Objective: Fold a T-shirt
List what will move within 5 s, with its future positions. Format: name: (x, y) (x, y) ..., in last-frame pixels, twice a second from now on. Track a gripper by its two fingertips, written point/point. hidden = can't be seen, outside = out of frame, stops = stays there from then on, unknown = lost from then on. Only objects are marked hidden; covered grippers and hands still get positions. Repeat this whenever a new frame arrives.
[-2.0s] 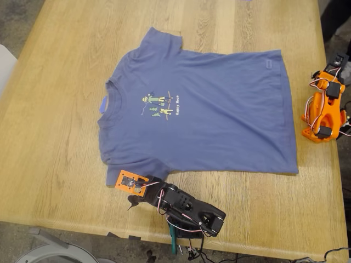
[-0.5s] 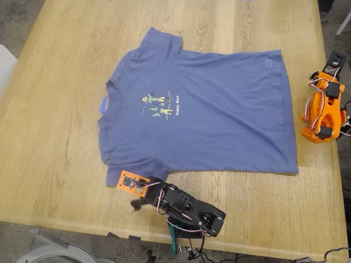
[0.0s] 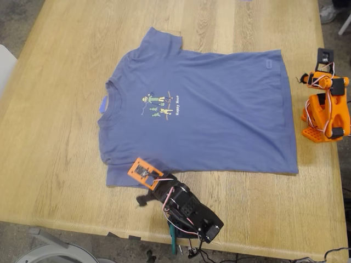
left gripper: (138, 199)/(141, 204) (140, 165)/(141, 172) (128, 148)/(129, 155) (114, 145)/(115, 150) (100, 141)/(102, 146) (97, 140)/(98, 145) (95, 136)/(97, 141) (100, 130)/(102, 135) (101, 130)/(103, 135) (102, 129)/(104, 133) (103, 128)/(105, 132)
right gripper: (304, 76)/(302, 81) (302, 61)/(299, 67) (272, 77)/(271, 87) (249, 88)/(249, 99) (227, 99)/(227, 111) (226, 99)/(227, 111) (211, 102)/(212, 113) (216, 117)/(217, 128) (219, 118)/(219, 129) (214, 120)/(214, 134) (212, 123)/(212, 137)

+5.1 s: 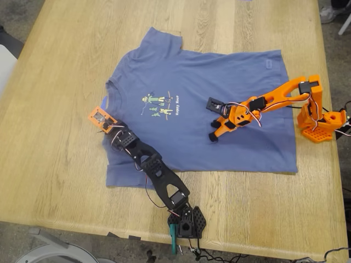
blue T-shirt: (196, 111) (192, 110) (194, 109) (204, 105) (215, 101) (223, 98) stops
left gripper: (104, 128)/(105, 131) (112, 123)/(114, 127) (129, 115)/(131, 118) (172, 107)/(175, 109) (216, 111)/(219, 112) (254, 120)/(258, 122) (261, 130)/(264, 133) (263, 138)/(269, 141) (250, 133)/(266, 142) (245, 127)/(260, 137) (243, 121)/(253, 130)
right gripper: (212, 124)/(212, 138) (202, 123)/(200, 136) (200, 125)/(201, 131) (202, 113)/(203, 117) (209, 98)/(210, 101) (217, 87)/(218, 90) (217, 87)/(218, 90) (219, 87)/(220, 90) stops

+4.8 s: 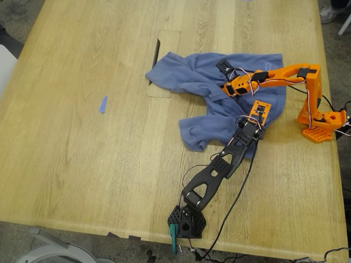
blue T-shirt: (224, 96) (223, 96) (221, 96) (218, 94) (214, 89) (212, 83) (214, 76) (217, 69) (220, 61) (228, 59) (235, 56)
left gripper: (243, 122)/(254, 130) (242, 121)/(252, 129) (240, 116)/(250, 124) (245, 108)/(251, 111) (231, 93)/(236, 95) (218, 86)/(222, 87) (209, 78)/(213, 79) (201, 69)/(206, 71) (194, 61)/(199, 62) (191, 56)/(199, 57) (189, 52)/(200, 51)
right gripper: (220, 86)/(222, 89) (223, 86)/(224, 90) (226, 88)/(228, 92) (225, 82)/(227, 86) (224, 65)/(225, 69) (227, 51)/(228, 56) (233, 34)/(233, 40) (239, 17)/(238, 22) (245, 0)/(243, 4) outside outside

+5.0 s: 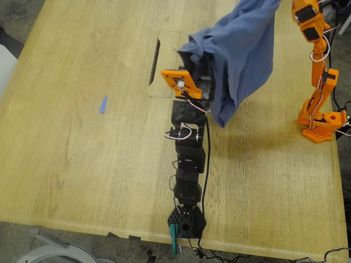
blue T-shirt: (235, 56) (252, 56) (269, 55) (273, 59) (269, 65) (258, 67) (238, 75) (223, 88) (210, 97) (202, 101) (196, 103)
left gripper: (189, 52)/(200, 51) (210, 58)/(221, 58) (230, 64)/(242, 65) (239, 73)/(251, 75) (241, 84)/(252, 88) (235, 91)/(245, 95) (219, 89)/(228, 93) (199, 84)/(206, 87) (175, 83)/(181, 84) (157, 86)/(162, 86) (144, 93)/(148, 92)
right gripper: outside outside outside outside outside (287, 9)/(284, 16) (254, 10)/(251, 17) (237, 22)/(235, 28) (215, 37)/(214, 43) (201, 45)/(201, 51) (193, 49)/(193, 55)

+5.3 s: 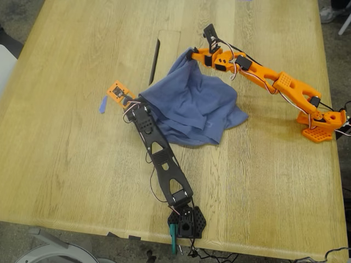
blue T-shirt: (192, 105) (193, 102) (195, 99) (198, 101) (202, 105) (205, 110) (206, 116) stops
left gripper: (135, 97)/(139, 96) (140, 92)/(144, 91) (145, 86)/(149, 85) (157, 88)/(162, 88) (176, 95)/(180, 95) (190, 104)/(197, 104) (186, 120)/(207, 114) (184, 127)/(213, 117) (192, 117)/(211, 111) (200, 113)/(207, 111) (180, 126)/(186, 125)
right gripper: (189, 51)/(188, 57) (191, 46)/(191, 51) (194, 40)/(193, 45) (202, 44)/(202, 49) (213, 54)/(214, 59) (223, 65)/(225, 71) (229, 75)/(230, 82) (229, 77)/(230, 83) (218, 77)/(219, 83) (208, 90)/(210, 96) (214, 88)/(215, 93)

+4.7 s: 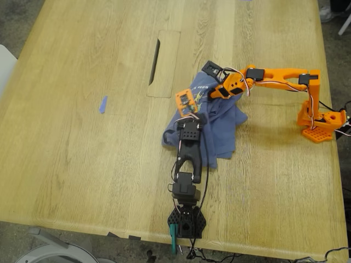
left gripper: (194, 117)/(199, 116) (172, 133)/(177, 131) (177, 127)/(182, 126) (179, 126)/(184, 125) (170, 130)/(175, 128) (146, 145)/(149, 143) (127, 185)/(128, 181) (144, 204)/(143, 199) (144, 208)/(143, 204) (147, 208)/(146, 204) (148, 208)/(147, 204)
right gripper: (209, 93)/(211, 98) (217, 85)/(218, 90) (225, 62)/(227, 67) (219, 79)/(220, 84) (222, 83)/(223, 88) (255, 60)/(256, 65) (315, 56)/(314, 60) (327, 77)/(326, 81) (330, 82)/(329, 85) (332, 84)/(330, 87) (332, 84)/(331, 88)

